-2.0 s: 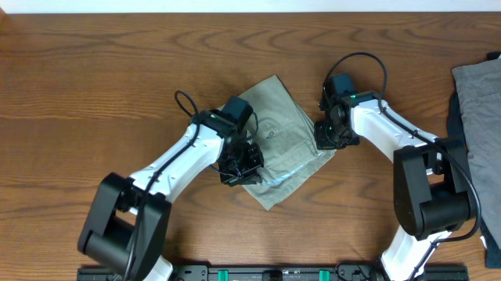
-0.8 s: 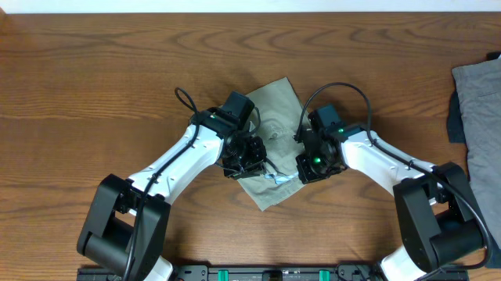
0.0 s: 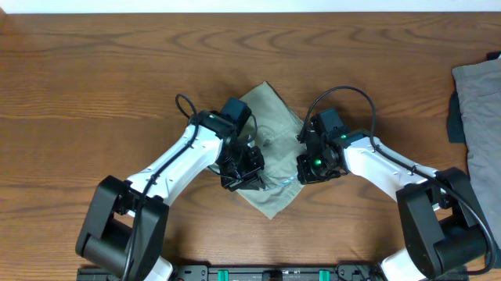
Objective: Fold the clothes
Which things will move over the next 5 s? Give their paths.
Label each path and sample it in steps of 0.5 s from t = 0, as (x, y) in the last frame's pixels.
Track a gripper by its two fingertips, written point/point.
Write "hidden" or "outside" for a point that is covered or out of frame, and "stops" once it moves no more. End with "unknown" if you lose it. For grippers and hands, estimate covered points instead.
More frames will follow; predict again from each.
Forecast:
folded khaki shorts: (268, 149) (264, 148) (260, 147) (261, 136) (264, 128) stops
robot's left gripper: (265, 188)/(266, 188) (264, 188)/(266, 187) (247, 188)/(250, 188) (232, 181)/(236, 180) (226, 158)/(230, 158) stops
robot's right gripper: (299, 179)/(299, 179) (303, 166)/(306, 166) (310, 138)/(310, 138) (312, 154)/(312, 154) (313, 165)/(313, 165) (303, 147)/(314, 147) (297, 153)/(311, 153) (303, 150)/(316, 152) (293, 148)/(306, 149) stops

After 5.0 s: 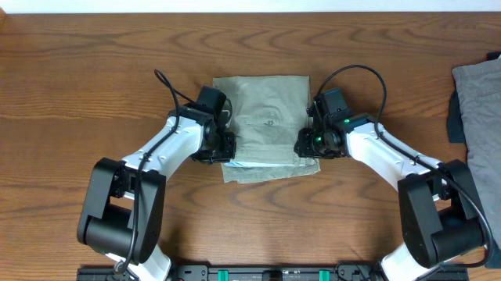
robot's left gripper: (224, 158)/(231, 157) (222, 146)/(238, 146) (211, 149)/(228, 147) (203, 150)/(221, 148) stops

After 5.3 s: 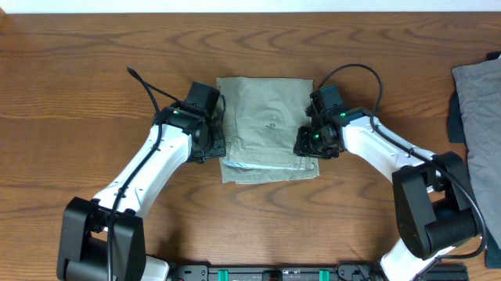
folded khaki shorts: (268, 130) (268, 130) (272, 133) (276, 136) stops
robot's left gripper: (203, 151)/(220, 149) (203, 151)/(220, 149) (203, 151)/(220, 149) (203, 151)/(220, 149) (211, 143)/(218, 142) (232, 129)/(234, 129) (232, 151)/(233, 151) (231, 135)/(232, 135) (227, 119)/(231, 119) (236, 132)/(237, 132) (249, 127)/(249, 127)
robot's right gripper: (295, 150)/(306, 152) (299, 150)/(301, 150) (301, 146)/(301, 146) (309, 159)/(309, 159) (299, 144)/(306, 144) (314, 103)/(314, 103) (315, 116)/(315, 116) (316, 104)/(320, 104) (363, 86)/(401, 97) stops

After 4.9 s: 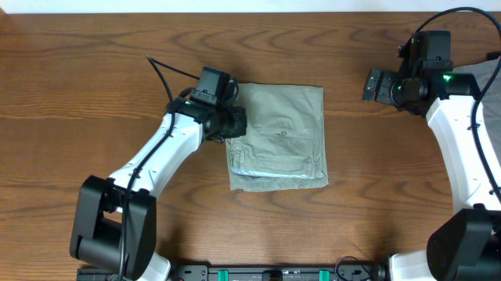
folded khaki shorts: (276, 137) (275, 136) (273, 133) (248, 126) (223, 118) (198, 110) (188, 107) (176, 104) (157, 100) stops
robot's left gripper: (244, 126)/(245, 126) (244, 131)/(245, 131) (239, 127)/(240, 127) (192, 105)/(194, 105) (128, 89)/(129, 88) (142, 62)/(143, 62) (170, 91)/(171, 91) (139, 92)/(140, 92) (124, 88)/(125, 88) (115, 82)/(116, 82) (168, 109)/(169, 109)

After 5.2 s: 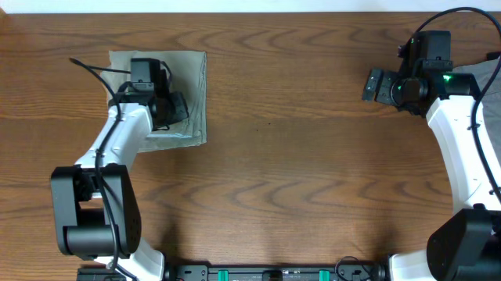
robot's left gripper: (178, 111)/(179, 111) (183, 123)/(184, 123) (184, 123)/(185, 123) (182, 98)/(183, 98) (206, 77)/(207, 77) (204, 87)/(205, 87) (199, 87)/(200, 87) (189, 72)/(190, 72) (195, 116)/(196, 116) (200, 113)/(201, 113) (198, 100)/(198, 100)

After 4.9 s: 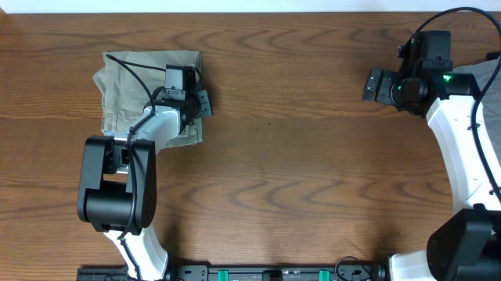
folded khaki shorts: (152, 99) (148, 98) (138, 98) (127, 98) (123, 98) stops
robot's left gripper: (200, 101)/(201, 101) (192, 97)/(193, 97) (167, 97)/(167, 97) (164, 88)/(165, 88) (167, 111)/(168, 111) (171, 121)/(172, 120) (165, 122)/(166, 122) (162, 123)/(162, 123) (147, 97)/(164, 92) (136, 95)/(172, 85) (136, 95)/(172, 85)

